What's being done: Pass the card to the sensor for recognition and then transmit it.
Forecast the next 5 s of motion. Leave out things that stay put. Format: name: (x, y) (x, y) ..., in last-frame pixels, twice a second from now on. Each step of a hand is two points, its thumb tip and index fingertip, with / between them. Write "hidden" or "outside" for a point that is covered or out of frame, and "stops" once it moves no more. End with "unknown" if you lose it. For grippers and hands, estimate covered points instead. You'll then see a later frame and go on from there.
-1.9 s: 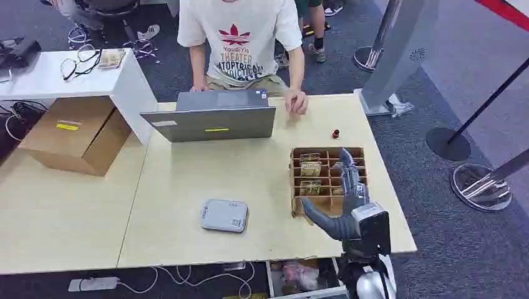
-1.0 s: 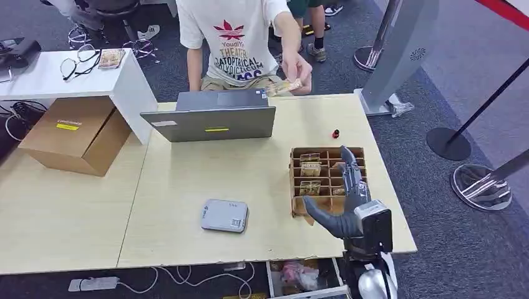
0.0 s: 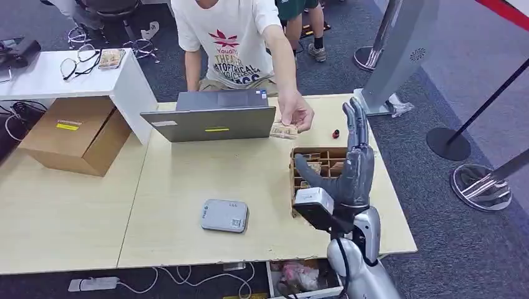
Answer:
tan printed card: (284, 131) (284, 140) (293, 141) (295, 146) (298, 149) (296, 146) (292, 145) (292, 148) (295, 144) (299, 140) (292, 147)
robot hand: (298, 156)/(345, 104) (291, 158)/(328, 108) (297, 152)/(309, 124) (309, 151)/(308, 140) (317, 151)/(307, 149) (314, 150)/(307, 144) (301, 156)/(322, 123) (292, 159)/(331, 107) (293, 152)/(318, 109) (297, 144)/(304, 121) (293, 146)/(292, 137)
human hand on the right: (286, 125)/(293, 128) (287, 129)/(294, 132) (292, 132)/(299, 135) (295, 136)/(303, 138) (298, 138)/(305, 140) (294, 136)/(302, 139) (292, 136)/(300, 139) (293, 138)/(301, 141) (296, 137)/(304, 140) (297, 134)/(305, 139) (295, 132)/(303, 138)

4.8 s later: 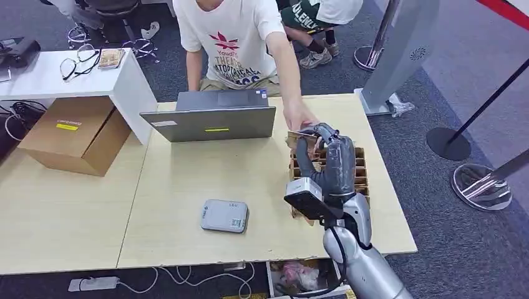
tan printed card: (301, 140) (280, 158) (259, 176) (238, 194) (230, 211) (226, 220) (226, 222) (228, 223) (231, 220) (234, 217) (235, 201)
robot hand: (302, 140)/(300, 131) (281, 156)/(279, 146) (260, 173)/(258, 162) (240, 189)/(237, 178) (230, 205)/(227, 195) (225, 213)/(224, 204) (224, 216)/(224, 206) (226, 217)/(226, 207) (228, 215)/(228, 205) (231, 212)/(230, 202) (233, 195)/(231, 185)
human hand on the right: (296, 134)/(304, 140) (293, 130)/(302, 135) (291, 126)/(299, 130) (288, 122)/(297, 125) stops

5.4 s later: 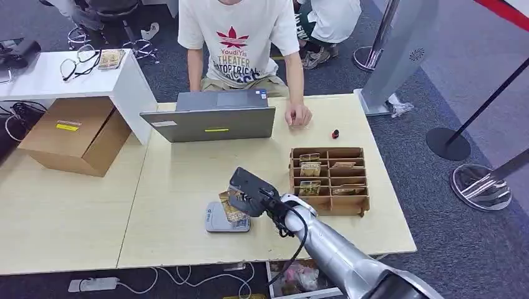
tan printed card: (233, 206) (228, 218) (227, 216) (227, 209) (234, 178) (255, 140) (280, 102) (294, 85) (294, 83) hidden (285, 114)
robot hand: (231, 201)/(231, 191) (226, 211)/(226, 202) (225, 209)/(225, 200) (224, 203)/(224, 194) (233, 173)/(232, 163) (256, 136)/(257, 124) (282, 98)/(287, 85) (294, 81)/(300, 66) (291, 78)/(298, 56) (275, 93)/(311, 42) (284, 112)/(315, 53)
human hand on the left: outside outside outside outside outside outside outside outside (195, 4)/(189, 0) (222, 82)/(226, 91) (222, 88)/(225, 98)
human hand on the right: (289, 124)/(297, 126) (289, 124)/(297, 126) (289, 124)/(297, 126) (289, 124)/(297, 126) (289, 124)/(297, 126) (282, 108)/(289, 112) (274, 87)/(280, 95) (281, 86)/(279, 103) (283, 85)/(283, 99) (293, 96)/(299, 102) (283, 108)/(290, 116)

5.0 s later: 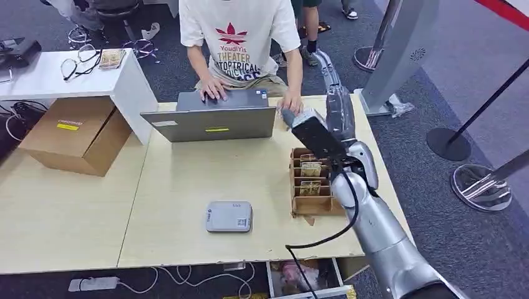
robot hand: (284, 112)/(315, 53) (313, 131)/(324, 97) (344, 168)/(354, 138) (367, 198)/(376, 173) (357, 201)/(364, 179) (350, 197)/(352, 183) (348, 194)/(348, 184) (347, 192)/(346, 185) (348, 194)/(348, 185) (350, 193)/(350, 183) (351, 191)/(353, 180)

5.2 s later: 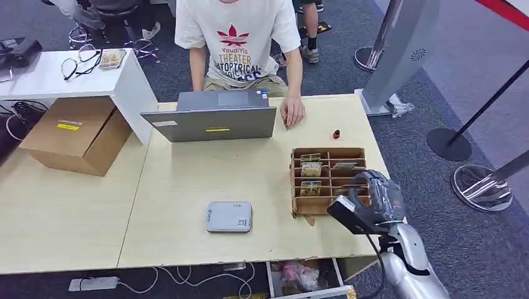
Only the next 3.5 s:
tan printed card: (345, 191) (347, 192) (350, 187) (351, 173) (352, 158) (352, 141) (350, 117) (339, 106)
robot hand: (352, 191)/(354, 179) (356, 188)/(355, 183) (357, 184)/(355, 179) (356, 169)/(354, 164) (355, 155)/(353, 150) (357, 138)/(355, 133) (355, 114)/(354, 109) (343, 104)/(343, 97)
human hand on the right: (283, 118)/(288, 126) (283, 118)/(288, 126) (283, 117)/(288, 126) (283, 116)/(288, 124) (282, 114)/(288, 123) (296, 105)/(297, 116) (322, 102)/(318, 113) (325, 105)/(323, 114)

